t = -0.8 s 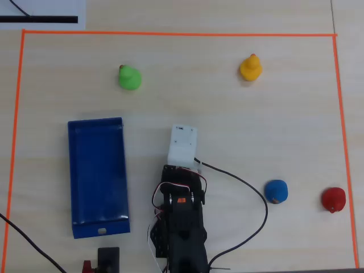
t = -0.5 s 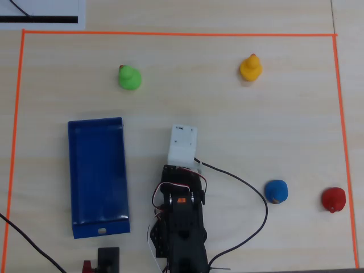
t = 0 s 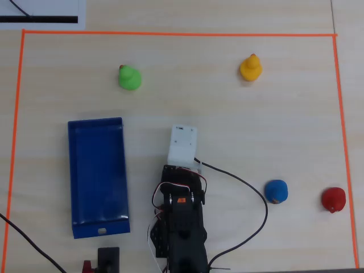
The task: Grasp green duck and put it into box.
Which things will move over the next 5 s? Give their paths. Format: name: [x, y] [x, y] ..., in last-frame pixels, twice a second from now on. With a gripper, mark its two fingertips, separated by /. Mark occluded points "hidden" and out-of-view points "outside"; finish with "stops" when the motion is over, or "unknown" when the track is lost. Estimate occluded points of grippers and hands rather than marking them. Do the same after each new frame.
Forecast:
gripper: [179, 169]/[179, 169] [179, 169]/[179, 169] [179, 169]/[179, 169] [179, 169]/[179, 169] [180, 169]/[180, 169] [180, 168]/[175, 167] [159, 95]/[135, 87] [139, 82]/[116, 73] [138, 78]/[116, 70] [138, 78]/[133, 76] [101, 140]/[95, 140]

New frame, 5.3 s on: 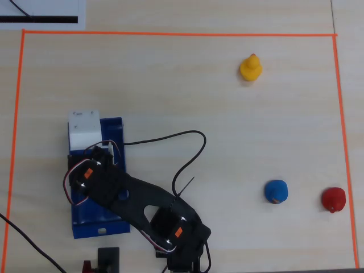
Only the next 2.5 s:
gripper: [91, 165]/[85, 166] [110, 143]/[95, 143] [179, 83]/[179, 83] [178, 122]/[178, 122] [177, 169]/[175, 169] [177, 169]/[174, 168]

